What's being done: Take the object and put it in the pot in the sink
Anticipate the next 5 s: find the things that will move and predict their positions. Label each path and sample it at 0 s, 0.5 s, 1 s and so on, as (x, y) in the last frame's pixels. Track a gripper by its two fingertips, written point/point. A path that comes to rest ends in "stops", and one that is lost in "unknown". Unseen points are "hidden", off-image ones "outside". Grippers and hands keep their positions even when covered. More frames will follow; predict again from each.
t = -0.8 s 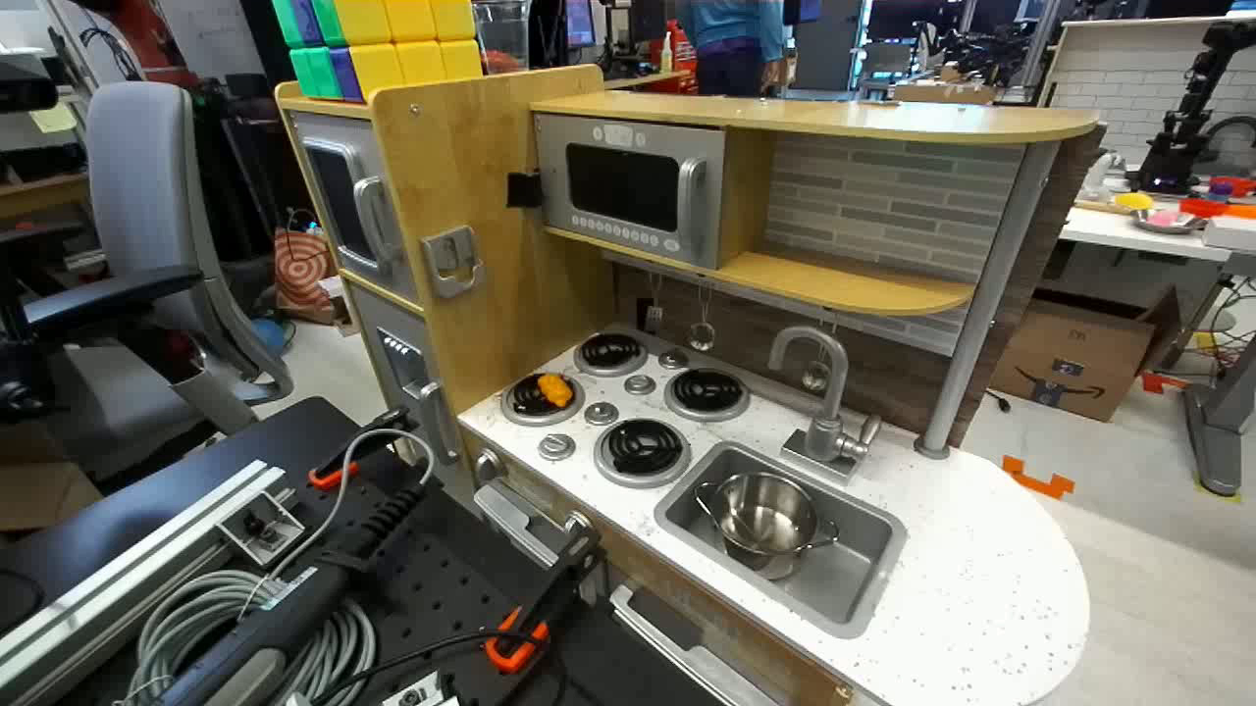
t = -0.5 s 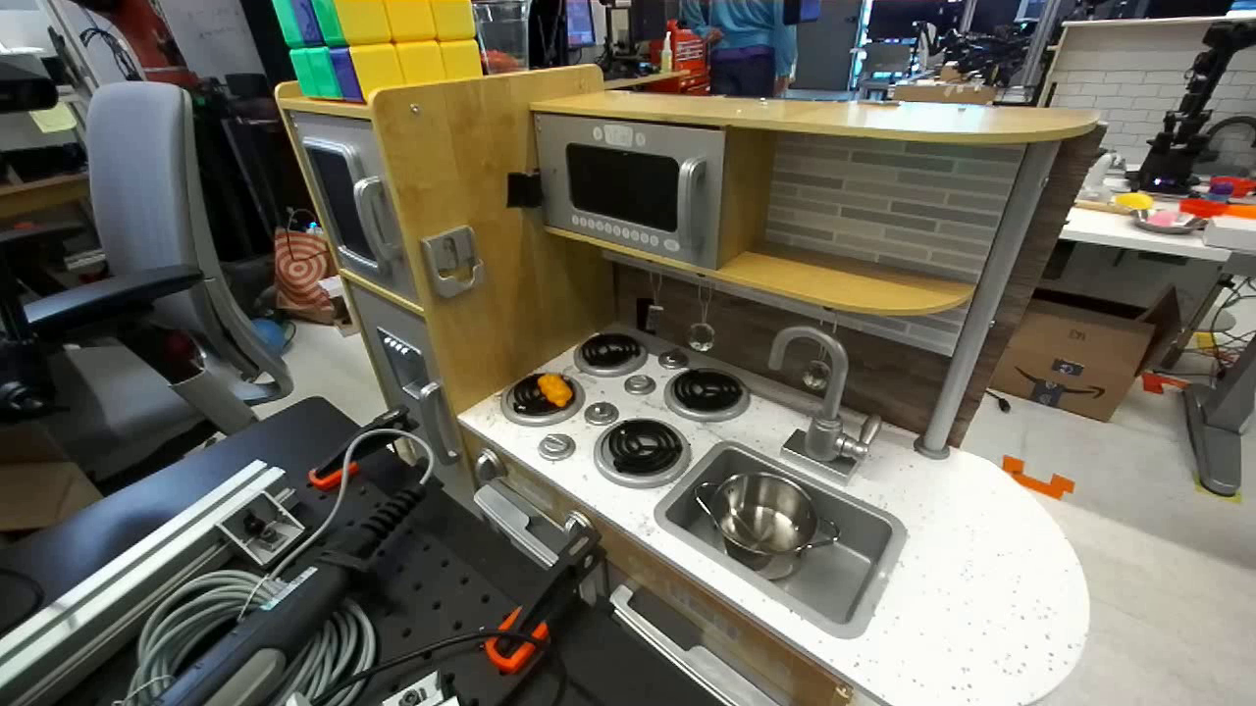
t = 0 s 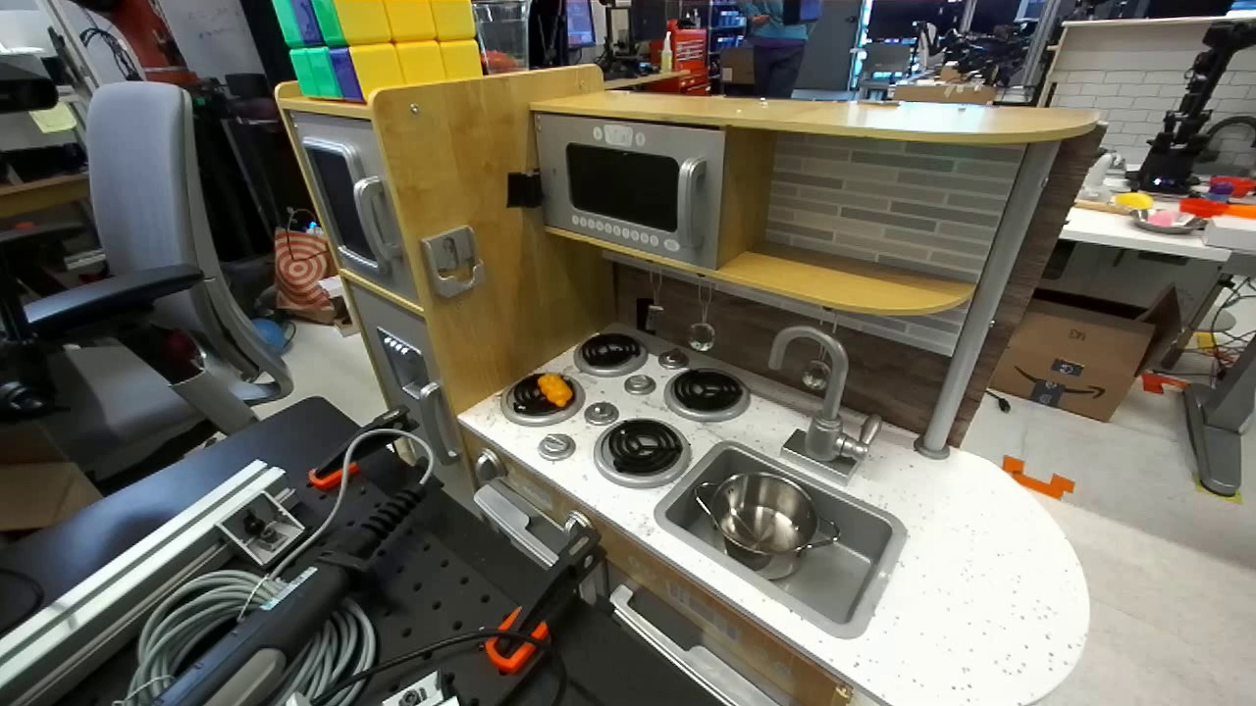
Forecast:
gripper: (804, 20)/(661, 38) (802, 21)/(660, 38) (728, 171)/(618, 162) (721, 263)/(610, 260) (739, 257)/(624, 263) (721, 247)/(614, 259) (688, 262)/(580, 268) (611, 355)/(521, 368) (550, 345)/(474, 363) (545, 343)/(470, 360) (536, 372)/(467, 391)

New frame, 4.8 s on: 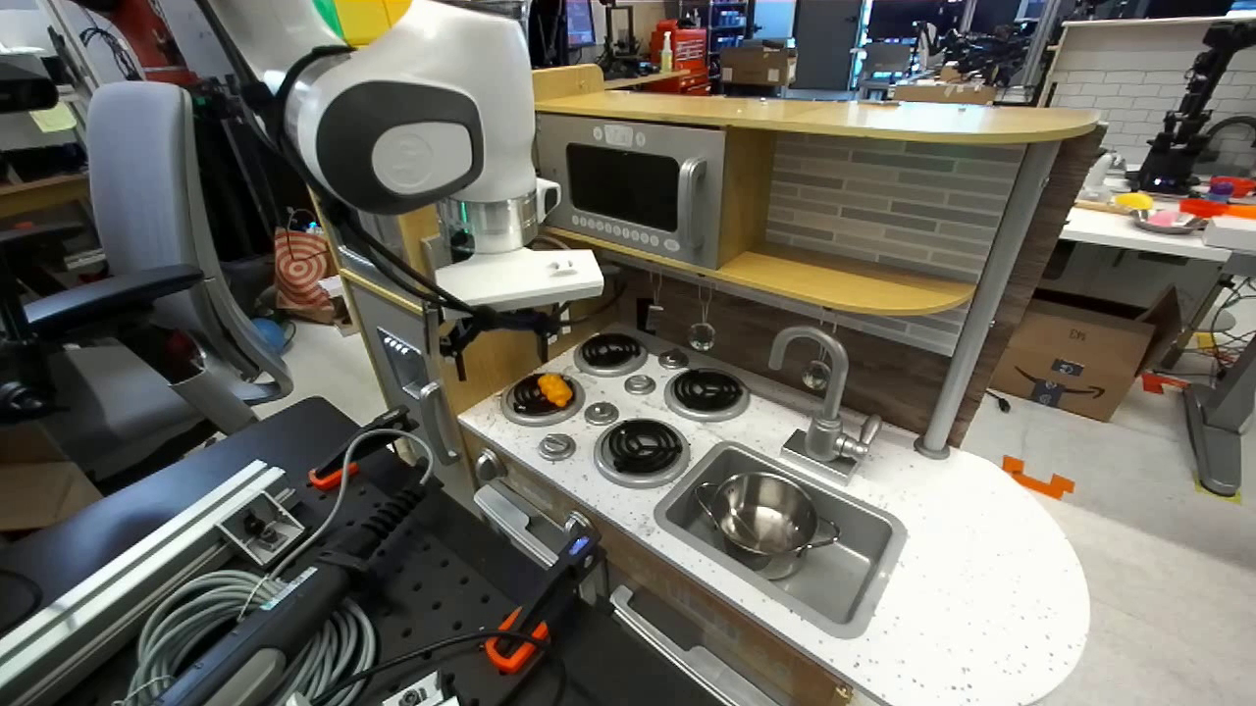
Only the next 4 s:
orange toy food piece: (555, 390) (555, 390) (555, 390) (555, 390) (555, 390) (563, 387) (604, 388) (649, 390) (690, 429)
gripper: (539, 358)/(466, 375) (538, 371)/(477, 393) (563, 371)/(509, 394) (574, 361)/(522, 379) (579, 371)/(528, 383) (581, 382)/(554, 387) (582, 384)/(557, 385) (659, 385)/(633, 383) (705, 444)/(676, 436)

